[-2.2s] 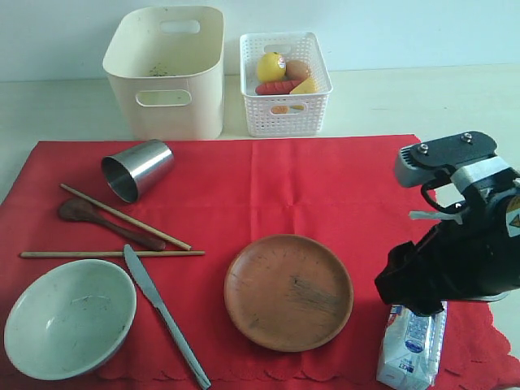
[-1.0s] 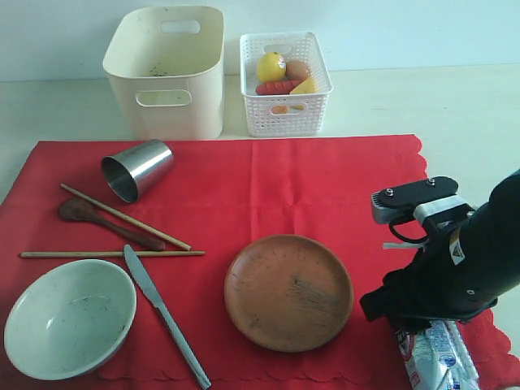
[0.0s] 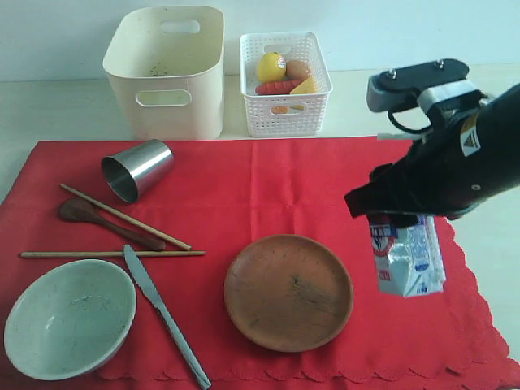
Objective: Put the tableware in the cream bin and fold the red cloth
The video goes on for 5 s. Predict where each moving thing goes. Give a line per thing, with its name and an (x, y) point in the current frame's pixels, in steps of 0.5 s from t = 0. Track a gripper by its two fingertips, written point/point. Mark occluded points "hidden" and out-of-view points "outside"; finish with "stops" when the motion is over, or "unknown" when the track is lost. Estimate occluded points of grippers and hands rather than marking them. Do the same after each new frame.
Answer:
blue and white milk carton: (405, 250) (376, 144) (341, 82) (316, 44) (298, 62) (293, 71) (291, 80) (285, 92) (283, 97) stops
black robot gripper: (351, 206)/(398, 223) (325, 109)/(369, 122) (289, 53)/(328, 63) (273, 18)/(305, 27) (260, 37)/(287, 45) (255, 42)/(281, 50) (288, 15)/(317, 20) outside outside (292, 14)/(329, 28) (255, 59)/(284, 76)

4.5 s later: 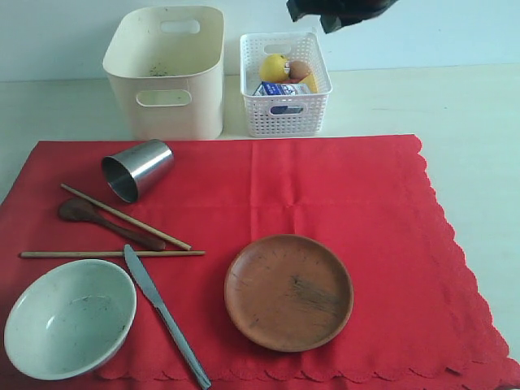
pale green bowl: (70, 319) (70, 319) (70, 319) (70, 319) (72, 321) (75, 323) (75, 319) (77, 256) (98, 111) (120, 32) (139, 24)
black robot gripper: (292, 14)/(329, 28) (255, 59)/(284, 76) (183, 123)/(213, 133) (106, 228)/(144, 223) (79, 285)/(119, 271) (76, 298)/(113, 280) (68, 297)/(103, 277) (67, 232)/(102, 214) (92, 105)/(122, 93) (111, 41)/(136, 35) (126, 35)/(148, 32)

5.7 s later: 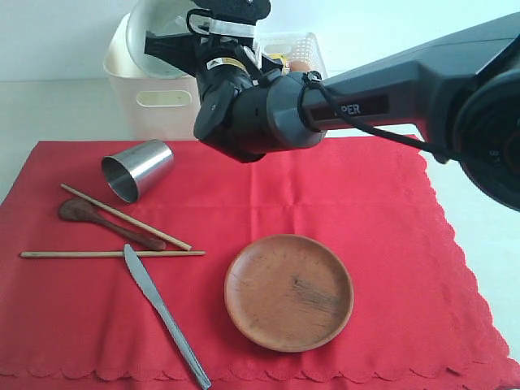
pale green bowl: (169, 34) (168, 74) (168, 97) stops
brown wooden plate: (288, 292) (288, 292) (288, 292) (288, 292) (288, 292) (288, 292) (288, 292) (288, 292) (284, 296) (280, 298) (277, 260)
black robot gripper: (148, 45)/(168, 44) (150, 48)/(171, 47) (167, 45)/(188, 45) (197, 38)/(219, 37) (206, 91)/(227, 86) (294, 143)/(331, 153) (301, 197)/(337, 202) (307, 250)/(342, 251) (311, 261)/(336, 263) (313, 257)/(332, 260) (312, 214)/(333, 218)

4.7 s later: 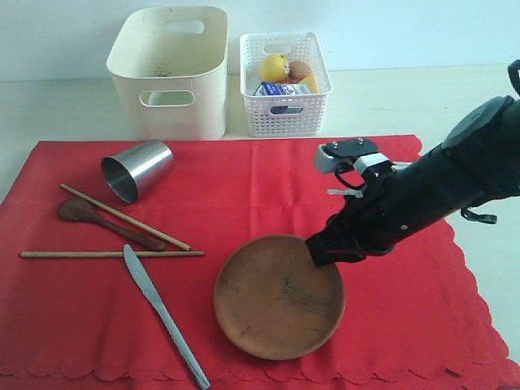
brown wooden plate: (279, 297) (275, 236) (255, 119) (209, 67) (180, 44) (174, 66) (169, 88) (169, 88) (169, 88) hidden hidden
black robot gripper: (314, 253)/(333, 257) (310, 188)/(333, 193) (291, 76)/(313, 88) (252, 41)/(271, 50) (224, 17)/(243, 26) (214, 12)/(236, 24) (204, 7)/(228, 22) (211, 13)/(216, 33) (168, 53)/(179, 75) (110, 124)/(140, 125) (90, 169)/(120, 164)

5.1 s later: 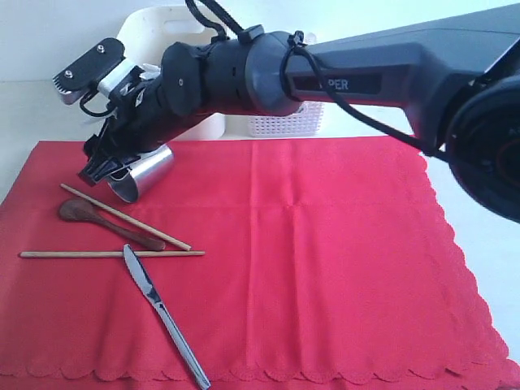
steel cup: (137, 170) (136, 165) (135, 161) (125, 128) (120, 77) (131, 24) (164, 38) (175, 65) (187, 82) stops
black robot gripper: (86, 178)/(116, 172) (101, 178)/(124, 172) (116, 178)/(132, 172) (107, 145)/(125, 140) (101, 91)/(120, 88) (112, 35)/(129, 33) (144, 41)/(160, 43) (152, 50)/(177, 56) (152, 41)/(191, 55) (154, 32)/(203, 46) (130, 62)/(184, 64)

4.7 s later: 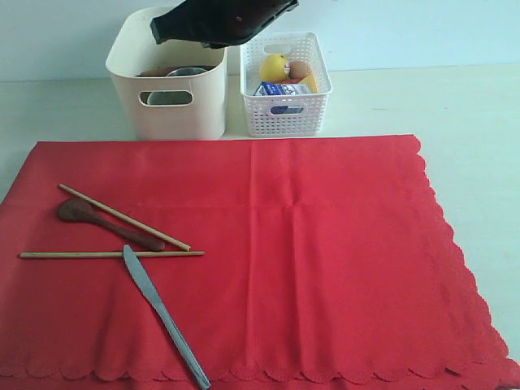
steel table knife: (165, 315) (165, 315) (165, 315) (165, 315) (165, 315) (165, 315) (165, 315) (163, 317) (158, 314) (141, 251) (114, 115)
black robot gripper: (156, 32)/(210, 44) (112, 82)/(167, 78) (88, 180)/(146, 159) (88, 292)/(141, 269) (91, 342)/(143, 318) (97, 362)/(149, 331) (98, 362)/(150, 326) (94, 360)/(147, 326) (90, 356)/(143, 323) (82, 297)/(133, 263) (62, 159)/(111, 132)

